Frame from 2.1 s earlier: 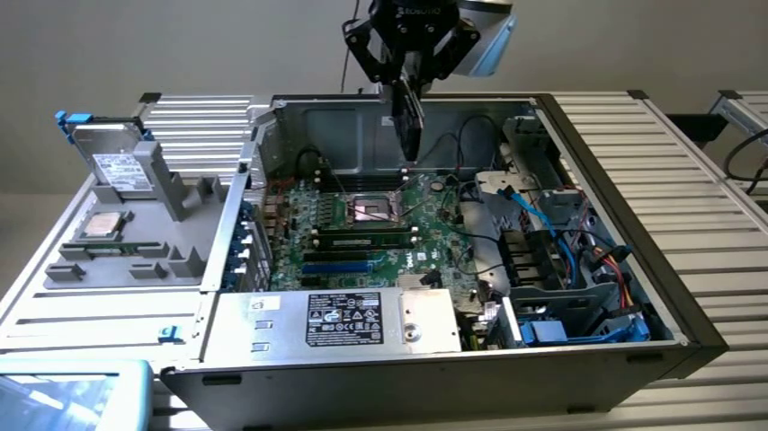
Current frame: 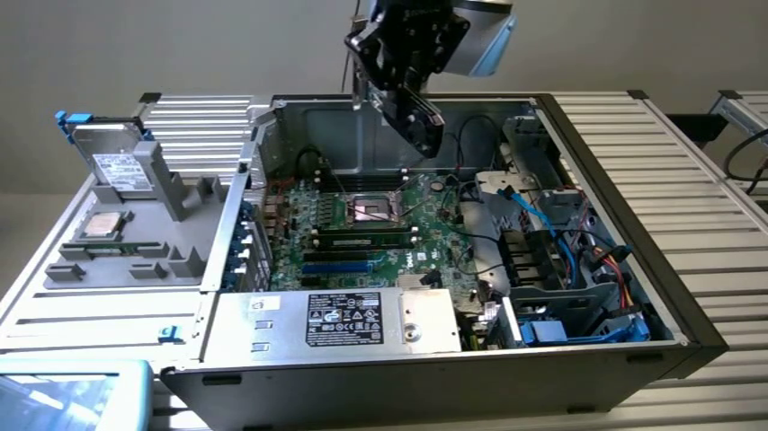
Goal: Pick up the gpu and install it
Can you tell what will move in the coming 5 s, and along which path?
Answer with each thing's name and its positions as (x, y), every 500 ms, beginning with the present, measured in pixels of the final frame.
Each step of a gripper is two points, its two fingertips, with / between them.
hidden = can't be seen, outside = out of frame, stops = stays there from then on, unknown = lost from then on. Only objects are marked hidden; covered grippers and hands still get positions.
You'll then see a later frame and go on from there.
gripper: (407, 108)/(393, 112) (406, 108)/(393, 113) (404, 109)/(393, 115) (403, 109)/(393, 116) (402, 110)/(393, 117) (401, 111)/(393, 119) (400, 113)/(393, 121) (400, 114)/(394, 123) (399, 116)/(395, 125) (398, 116)/(396, 126) (403, 117)/(402, 127)

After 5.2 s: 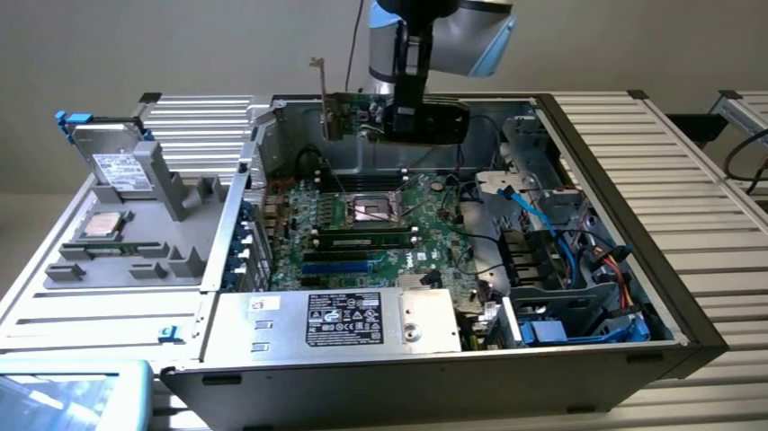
graphics card with black cooler: (397, 119) (397, 119) (395, 121) (388, 123) (381, 126) (375, 128) (369, 131) (363, 136) (358, 141) (353, 146) (348, 151)
gripper: (405, 118)/(404, 127) (404, 120)/(405, 129) (404, 120)/(405, 129) (404, 121)/(405, 131) (400, 125)/(401, 134) (389, 127)/(390, 136) (378, 129)/(379, 138) (369, 130)/(369, 140) (361, 133)/(361, 142) (358, 139)/(359, 149) (358, 148)/(358, 157)

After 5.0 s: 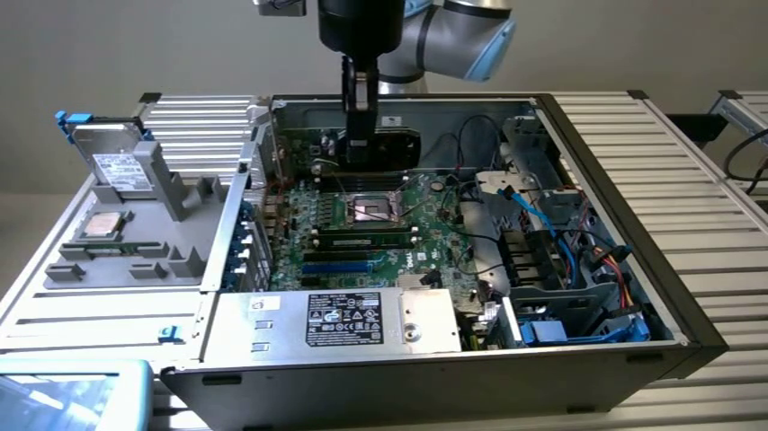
graphics card with black cooler: (348, 151) (349, 156) (349, 162) (347, 168) (343, 173) (342, 181) (342, 192) (342, 201) (342, 209) (341, 216) (340, 223)
gripper: (358, 148)/(358, 157) (358, 153)/(358, 163) (358, 158)/(358, 168) (356, 164)/(357, 174) (352, 169)/(352, 180) (351, 177)/(351, 187) (351, 188)/(352, 198) (351, 199)/(351, 210) (350, 206)/(351, 217) (350, 212)/(350, 223) (349, 219)/(349, 231)

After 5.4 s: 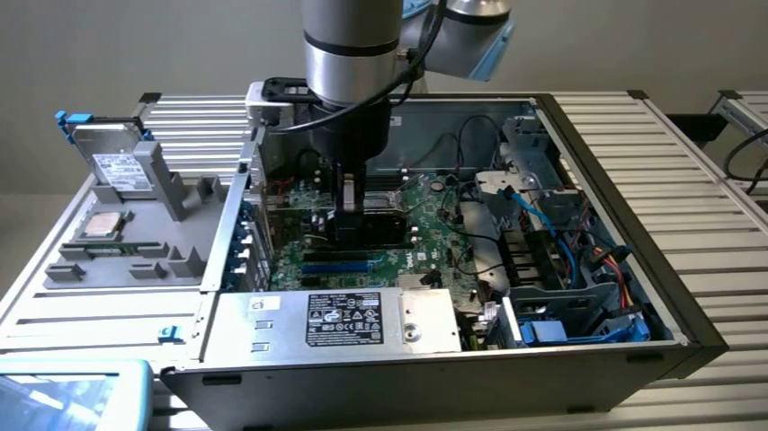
graphics card with black cooler: (340, 229) (337, 232) (337, 233) (336, 235) (334, 237) (332, 239) (330, 241) (329, 242) stops
gripper: (347, 224)/(348, 235) (347, 227)/(347, 239) (348, 227)/(348, 239) (348, 228)/(348, 240) (346, 231)/(346, 242) (345, 234)/(345, 245) (343, 235)/(343, 247) (343, 238)/(343, 249) stops

